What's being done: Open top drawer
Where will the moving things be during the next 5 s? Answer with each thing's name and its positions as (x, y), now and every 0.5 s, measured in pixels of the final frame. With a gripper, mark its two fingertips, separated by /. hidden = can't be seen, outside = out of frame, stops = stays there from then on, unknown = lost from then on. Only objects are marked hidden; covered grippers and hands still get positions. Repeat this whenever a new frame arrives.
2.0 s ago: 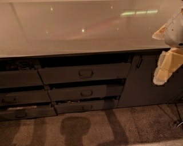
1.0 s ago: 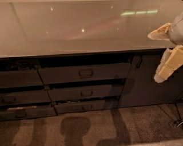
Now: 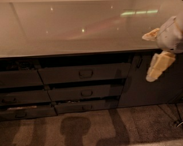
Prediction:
robot gripper: (143, 38)/(149, 80) (141, 46)/(146, 83) (139, 50)/(146, 87) (139, 53)/(147, 92) (139, 59)/(147, 99) (139, 65)/(148, 105) (134, 70)/(143, 104) (128, 73)/(138, 103) (124, 72)/(134, 102) (116, 73)/(128, 103) (109, 75)/(122, 104)

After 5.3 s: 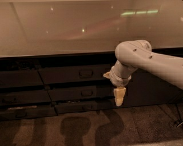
robot gripper: (104, 75)/(118, 105) (103, 75)/(118, 106) (103, 74)/(118, 106) (106, 70)/(120, 101) (108, 60)/(120, 89) (111, 62)/(123, 90) (113, 65)/(124, 91) (115, 67)/(125, 92) (115, 66)/(125, 92) (116, 63)/(126, 89) (116, 62)/(126, 87)

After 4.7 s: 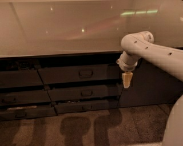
robot gripper: (117, 62)/(126, 87) (117, 62)/(126, 87) (117, 63)/(128, 89) (117, 63)/(128, 88) (118, 62)/(128, 86) (118, 61)/(128, 85) (119, 60)/(128, 84) (120, 62)/(128, 84) (120, 62)/(126, 83) (120, 62)/(124, 78) (120, 62)/(122, 73)

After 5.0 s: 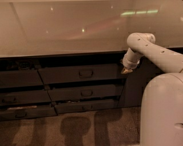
dark gray drawer: (85, 72) (85, 72) (85, 72) (85, 72) (85, 72) (85, 73) (85, 75) (85, 77) (85, 77) (85, 78) (85, 79)
robot gripper: (120, 62)/(122, 73) (120, 62)/(122, 73) (120, 62)/(122, 73) (121, 62)/(122, 73) (121, 62)/(123, 72) (121, 63)/(124, 72) (122, 65)/(124, 70) (123, 67)/(125, 72) (123, 68)/(126, 72) (124, 69)/(126, 73) (125, 70)/(127, 73)

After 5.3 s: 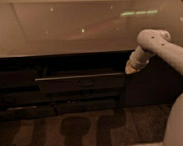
dark gray drawer: (85, 80) (85, 80) (85, 80) (85, 80) (85, 80) (85, 74) (85, 72) stops
robot gripper: (126, 71)/(127, 73) (126, 75)/(128, 77) (127, 79)/(128, 81) (127, 83)/(128, 86) (127, 85)/(128, 87) (124, 75)/(135, 94) (123, 72)/(136, 97) (118, 68)/(133, 95) (119, 66)/(134, 94) (120, 69)/(137, 99) (118, 71)/(134, 100)

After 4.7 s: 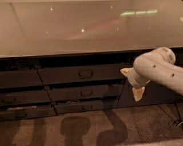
robot gripper: (121, 70)/(137, 100) (118, 71)/(135, 100) (119, 67)/(135, 95) (119, 62)/(134, 88) (118, 60)/(134, 86) (115, 60)/(131, 84) (106, 62)/(122, 84) (105, 63)/(123, 84) (108, 64)/(126, 86) (109, 63)/(125, 86) (110, 64)/(123, 85)

